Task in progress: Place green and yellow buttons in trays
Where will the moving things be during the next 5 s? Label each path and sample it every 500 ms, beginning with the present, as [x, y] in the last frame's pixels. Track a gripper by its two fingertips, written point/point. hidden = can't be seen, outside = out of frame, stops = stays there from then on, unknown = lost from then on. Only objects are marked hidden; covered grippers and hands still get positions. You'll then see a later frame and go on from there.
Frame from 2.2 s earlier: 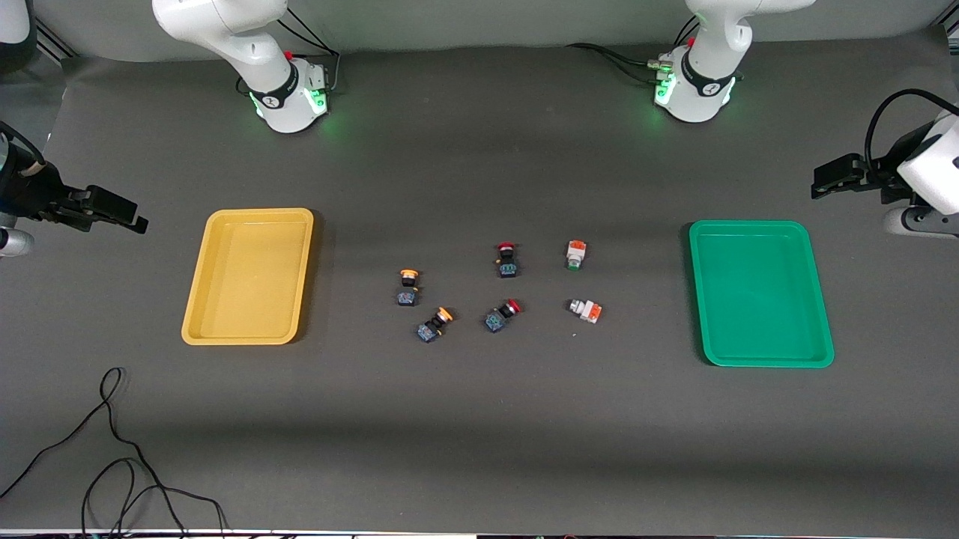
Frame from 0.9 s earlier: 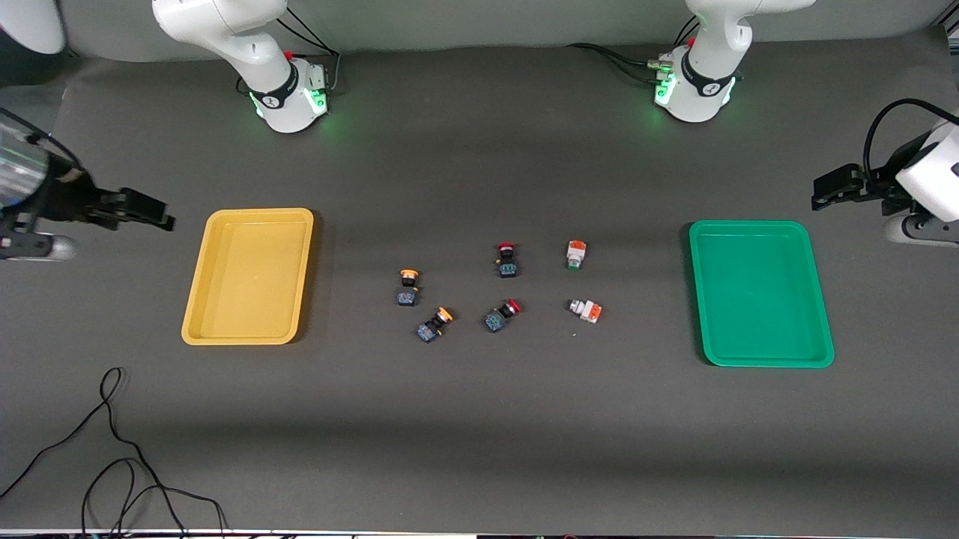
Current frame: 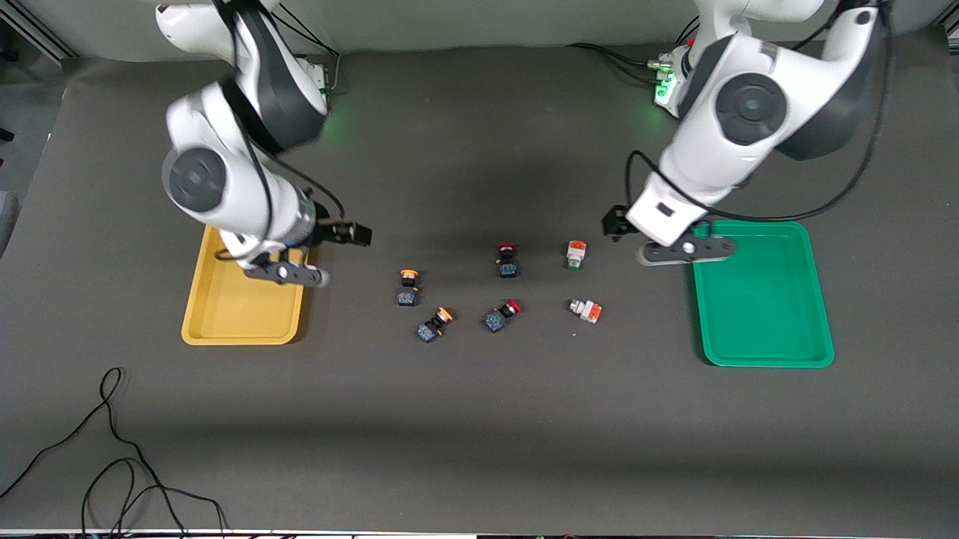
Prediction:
yellow-capped black button: [408, 287] [408, 287] [406, 287] [397, 290] [327, 275] [222, 246] [210, 259] [223, 271] hidden hidden hidden
green button with white-orange body: [575, 255] [575, 255] [575, 255] [575, 255] hidden hidden hidden [777, 283] [760, 289] [744, 295] [734, 298]
robot's left gripper: [617, 238]/[668, 233] [571, 233]/[620, 227] [555, 236]/[598, 239] [557, 250]/[595, 253] [565, 254]/[585, 255] [579, 262]/[597, 262] [694, 260]/[715, 258] [753, 288]/[772, 287] [724, 303]/[754, 303] [769, 309]/[819, 308] [707, 308]/[757, 308]
robot's right gripper: [319, 236]/[364, 241] [366, 274]/[404, 284] [385, 278]/[419, 288] [396, 283]/[413, 287] [330, 273]/[349, 280] [209, 235]/[228, 239] [205, 254]/[224, 256] [218, 266]/[235, 267] [209, 270]/[240, 271] [224, 279]/[261, 282] [339, 286]/[376, 301]

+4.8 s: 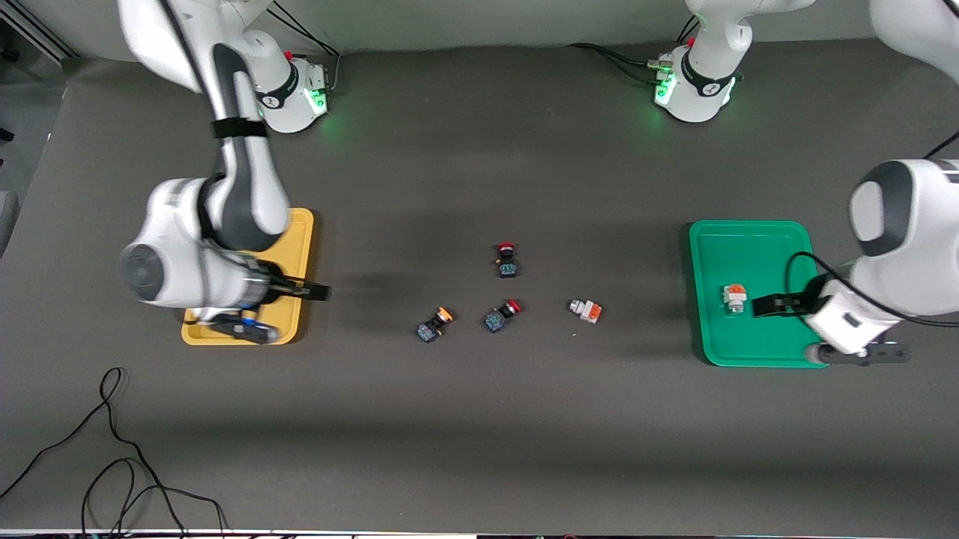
yellow-capped black button: [435, 323] [435, 323] [427, 323] [385, 320] [342, 316] [294, 307] [237, 287] [245, 289] [257, 291] stops
green button with white-orange body: [584, 310] [584, 310] [584, 310] [584, 310] [584, 310] [587, 313] [593, 321] [678, 311] [767, 300] [775, 293] [778, 292]
robot's left gripper: [757, 312]/[808, 311] [640, 296]/[689, 295] [595, 297]/[636, 276] [588, 317]/[614, 284] [585, 329]/[607, 297] [590, 324]/[602, 307] [599, 335]/[608, 319] [681, 315]/[698, 302] [794, 309]/[815, 303] [770, 307]/[789, 304] [777, 301]/[806, 299]
robot's right gripper: [288, 282]/[326, 291] [379, 307]/[413, 326] [408, 314]/[436, 339] [422, 320]/[439, 335] [386, 332]/[400, 343] [269, 308]/[285, 315] [231, 292]/[247, 295] [242, 292]/[267, 296] [176, 296]/[211, 303] [139, 288]/[178, 296] [123, 274]/[164, 282]

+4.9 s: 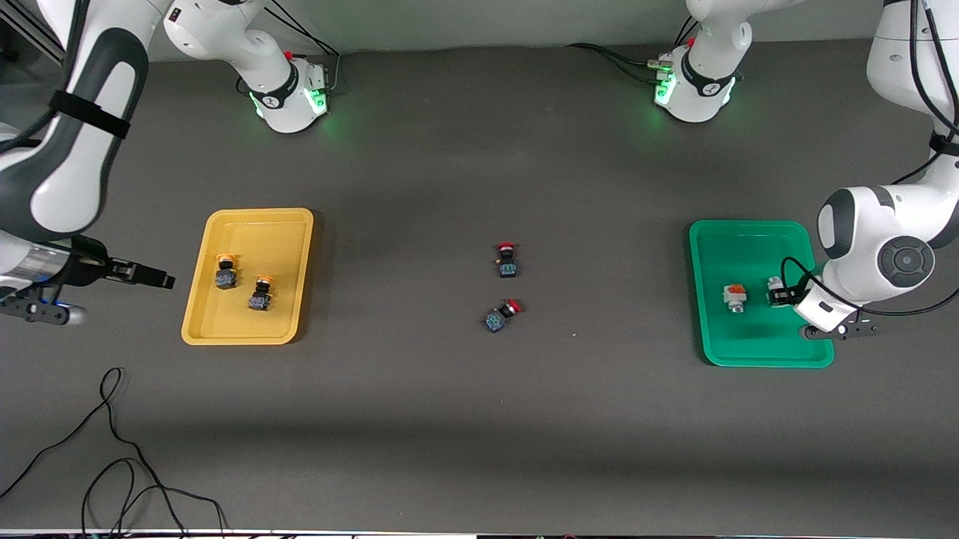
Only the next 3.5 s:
robot's left gripper: [778, 301]/[803, 299] [791, 303]/[838, 299] [853, 273]/[909, 270] [839, 224]/[901, 226] [793, 208]/[856, 209] [803, 207]/[865, 206] stops
robot's right gripper: [129, 275]/[169, 283] [92, 269]/[133, 277] [35, 266]/[77, 274] [20, 249]/[67, 255] [13, 228]/[59, 233] [40, 224]/[89, 221] [82, 207]/[134, 202] [114, 205]/[169, 201]

